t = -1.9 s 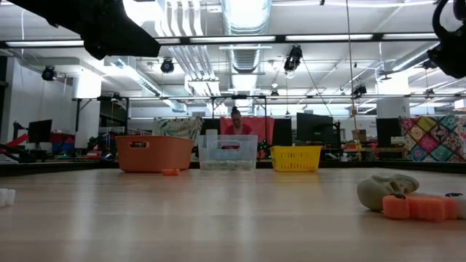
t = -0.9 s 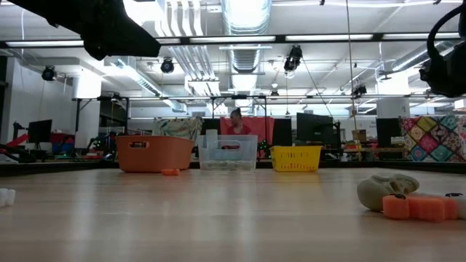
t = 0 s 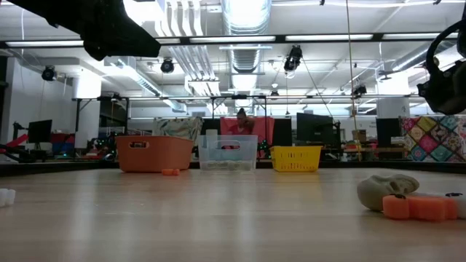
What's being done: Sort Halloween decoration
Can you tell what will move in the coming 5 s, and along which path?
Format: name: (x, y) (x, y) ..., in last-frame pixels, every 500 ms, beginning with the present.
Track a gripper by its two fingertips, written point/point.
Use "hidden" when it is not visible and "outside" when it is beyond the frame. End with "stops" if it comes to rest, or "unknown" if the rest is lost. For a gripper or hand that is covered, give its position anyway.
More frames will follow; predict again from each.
small orange decoration: hidden hidden (268, 91) (254, 91) (236, 92) hidden hidden hidden hidden hidden hidden
robot's left gripper: (157, 52)/(158, 47) (157, 52)/(159, 47) (157, 52)/(159, 47) (157, 51)/(160, 46) (158, 52)/(160, 47) (158, 52)/(160, 47) (158, 52)/(160, 47) (159, 53)/(161, 49) (159, 53)/(161, 49) (161, 45)/(162, 37) (126, 13)/outside
robot's right gripper: outside (464, 144)/(465, 145) (293, 101)/(294, 102) (212, 64)/(213, 64) (220, 81)/(220, 82) (273, 134)/(274, 134) (293, 146)/(294, 146) (297, 148)/(299, 148) (296, 147)/(300, 147) (282, 105)/(286, 106) (277, 82)/(280, 84)

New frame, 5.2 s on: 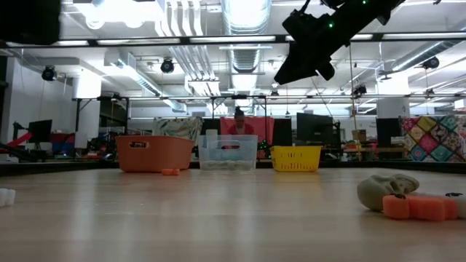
small white decoration: hidden hidden hidden hidden hidden hidden hidden hidden hidden (194, 81) (219, 116)
robot's left gripper: (53, 42)/(50, 17) outside outside outside outside outside outside outside (148, 38)/(148, 38) (190, 76)/(190, 77) (214, 118)/(214, 118)

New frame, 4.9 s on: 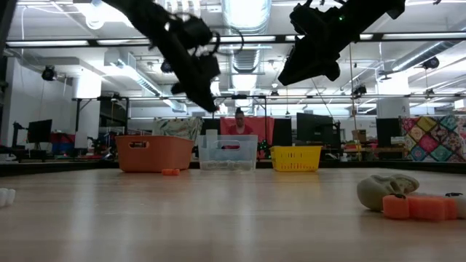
small white decoration: (218, 110) (222, 140) (223, 155) (224, 165) stops
small orange decoration: (170, 172) (170, 172) (170, 172) (170, 172) (170, 172) (170, 172) (170, 172) (170, 172) (171, 172) (172, 172) (190, 143)
robot's left gripper: (211, 108)/(211, 108) (223, 135)/(224, 135) (224, 146)/(224, 146) (222, 143)/(226, 143) (224, 87)/(228, 85) (205, 77)/(205, 71) (185, 111)/(182, 108) (183, 136)/(180, 137) (175, 162)/(173, 167) (169, 174)/(168, 177) (178, 163)/(178, 163)
robot's right gripper: (280, 82)/(283, 84) (280, 82)/(283, 84) (282, 84)/(284, 86) (282, 84)/(284, 86) (282, 84)/(284, 86) (277, 82)/(279, 84) (271, 108)/(273, 110) (269, 105)/(271, 107) stops

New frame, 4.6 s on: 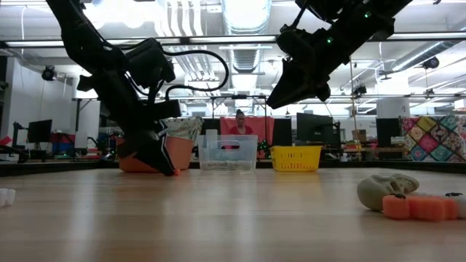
small orange decoration: (172, 172) (194, 136) (210, 91) (202, 9) (211, 5) (223, 10) (247, 51) (271, 93) (282, 111) (281, 117) (286, 140)
robot's left gripper: (169, 175)/(168, 177) (190, 148)/(190, 148) (210, 98)/(210, 98) (200, 11)/(200, 11) outside outside outside (208, 3)/(208, 3) (195, 8)/(195, 8) (192, 22)/(192, 22) (185, 49)/(185, 49)
robot's right gripper: (269, 105)/(272, 107) (266, 102)/(268, 104) (247, 75)/(249, 77) outside/(233, 5) outside outside (219, 3)/(218, 6) (235, 40)/(235, 40) (288, 114)/(288, 114) (278, 109)/(278, 109) (283, 144)/(285, 144)

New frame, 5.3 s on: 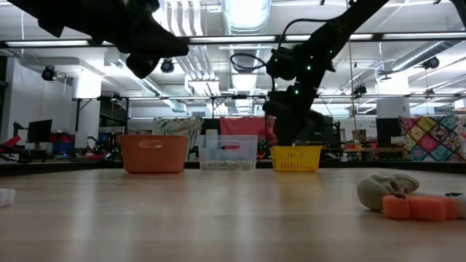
robot's left gripper: (185, 51)/(185, 51) (154, 112)/(154, 112) (132, 158)/(132, 158) (129, 158)/(129, 158) (129, 157)/(129, 157) (147, 121)/(147, 121) (165, 70)/(165, 70) stops
robot's right gripper: (281, 144)/(286, 144) (271, 102)/(274, 104) (262, 81)/(264, 83) (261, 84)/(263, 86) (264, 93)/(266, 95) (271, 78)/(272, 82) (294, 65)/(295, 73) (366, 116)/(365, 118) (436, 94)/(415, 100) (420, 157)/(402, 156) (412, 154)/(389, 153)

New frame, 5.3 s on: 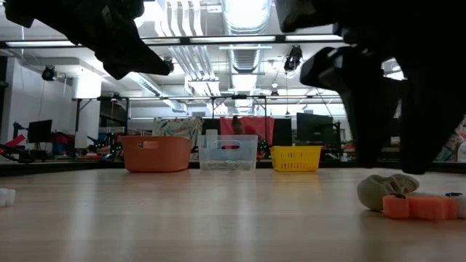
miniature beige skull: (387, 192) (387, 192) (382, 191) (376, 188) (346, 172) (282, 133) (242, 168) (223, 170) (219, 170) stops
orange decoration with black spider: (420, 207) (420, 207) (423, 207) (427, 209) stops
robot's left gripper: (167, 71)/(167, 71) (168, 71)/(168, 71) (168, 69)/(168, 69) (169, 69)/(169, 69) (169, 67)/(169, 67) (167, 61)/(167, 61) (150, 35)/(150, 35) (153, 51)/(153, 51) (153, 53)/(153, 53) (180, 55)/(180, 55) (205, 73)/(205, 73)
robot's right gripper: (410, 169)/(371, 164) (395, 187)/(362, 180) (392, 198)/(361, 189) (367, 202)/(352, 198) (351, 180)/(343, 178) (274, 126)/(273, 126) (239, 109)/(239, 109) (212, 122)/(213, 123) (204, 141)/(209, 137) (235, 103)/(239, 104) (245, 82)/(247, 86)

